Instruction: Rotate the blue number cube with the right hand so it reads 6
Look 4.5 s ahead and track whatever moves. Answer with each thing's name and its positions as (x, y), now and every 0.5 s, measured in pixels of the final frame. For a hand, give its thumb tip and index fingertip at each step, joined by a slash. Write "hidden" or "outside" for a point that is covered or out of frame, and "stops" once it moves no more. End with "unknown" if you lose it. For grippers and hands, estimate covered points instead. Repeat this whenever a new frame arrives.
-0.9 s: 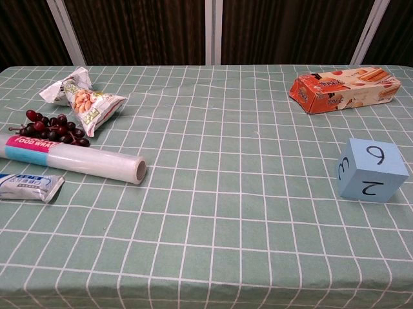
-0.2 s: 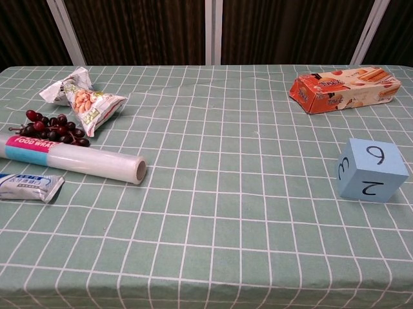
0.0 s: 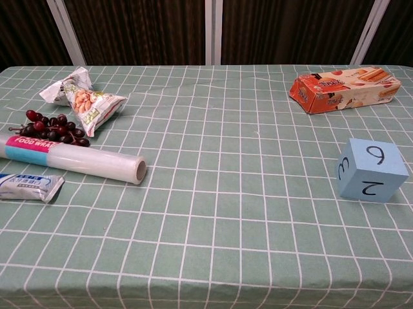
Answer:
blue number cube: (370, 170) (370, 170) (367, 170) (346, 166) (327, 161) (316, 152) (317, 145) (320, 142) stops
right hand: outside outside outside (363, 182)/(412, 203) (326, 169)/(400, 186) (305, 150)/(374, 161) (298, 135)/(358, 142) (298, 114)/(358, 129) (348, 46)/(412, 79) outside

